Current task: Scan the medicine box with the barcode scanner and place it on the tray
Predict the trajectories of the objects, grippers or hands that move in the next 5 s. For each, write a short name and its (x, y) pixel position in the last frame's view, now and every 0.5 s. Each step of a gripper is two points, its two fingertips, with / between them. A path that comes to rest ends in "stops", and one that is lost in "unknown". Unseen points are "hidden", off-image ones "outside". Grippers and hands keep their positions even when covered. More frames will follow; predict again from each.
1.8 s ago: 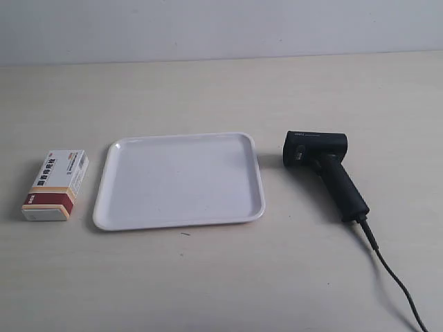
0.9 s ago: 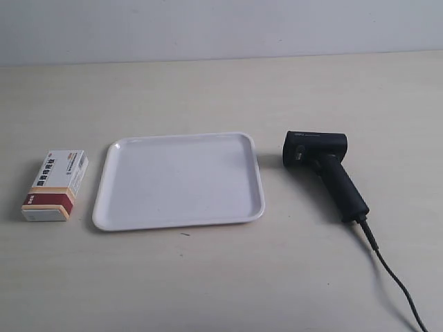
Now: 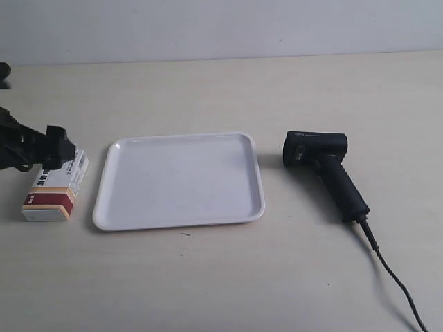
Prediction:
white and red medicine box: (56, 185) (54, 181) (100, 126) (153, 121) (168, 141) (169, 140) (168, 141) (166, 159) (169, 164) (169, 169) (168, 174)
black handheld barcode scanner: (327, 171) (327, 171) (327, 171) (327, 171) (327, 170) (327, 170) (328, 169) (338, 162) (336, 160) (337, 164) (337, 168)
robot's left gripper: (10, 149)/(72, 154) (37, 179)/(78, 185) (55, 93)/(88, 107) (161, 122)/(172, 158) (163, 125)/(173, 161) (163, 125)/(173, 160) (163, 127)/(173, 162) (164, 146)/(171, 181) (172, 148)/(176, 186) (158, 144)/(163, 179) (165, 165)/(175, 193)
robot's right gripper: outside outside outside (365, 136)/(392, 139) (321, 163)/(366, 162) (308, 168)/(351, 163) (308, 171)/(341, 165) (318, 160)/(350, 145) (316, 161)/(347, 144) (316, 158)/(348, 141) (319, 169)/(351, 160)

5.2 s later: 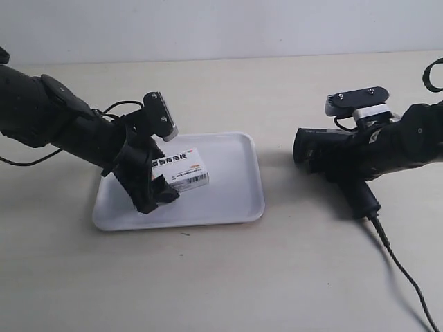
robot's left gripper: (165, 163)/(176, 197) (148, 89)/(160, 105) (59, 132)/(61, 133) (22, 159)/(24, 160) outside outside outside outside stops
robot's right gripper: (318, 168)/(351, 162) (357, 82)/(381, 79) outside outside outside outside outside outside outside outside outside

